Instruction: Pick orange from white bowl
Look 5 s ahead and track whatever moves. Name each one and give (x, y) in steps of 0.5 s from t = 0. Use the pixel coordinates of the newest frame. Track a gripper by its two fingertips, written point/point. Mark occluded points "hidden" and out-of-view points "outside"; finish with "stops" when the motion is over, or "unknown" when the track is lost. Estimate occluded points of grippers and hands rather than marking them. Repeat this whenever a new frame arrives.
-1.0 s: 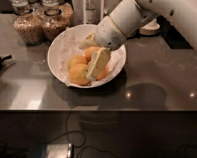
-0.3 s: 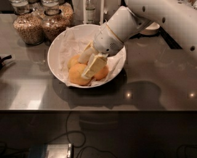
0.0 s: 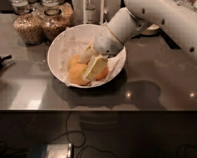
orange with greenish patch: (79, 74) (79, 74) (79, 74) (79, 74) (78, 74) (76, 72) (76, 71) (74, 71) stops
robot gripper: (80, 62)/(85, 80) (80, 62)/(88, 85) (80, 62)/(88, 85) (79, 63)/(87, 84) (78, 62)/(84, 81) (78, 61)/(83, 79) (79, 61)/(84, 79) (80, 61)/(82, 73) (79, 62)/(79, 65) (78, 60)/(78, 62) (78, 60)/(78, 62)

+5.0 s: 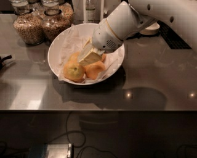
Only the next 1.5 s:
robot gripper: (78, 60)/(78, 62) (78, 60)/(78, 62) (78, 56)/(79, 67) (78, 53)/(79, 72)

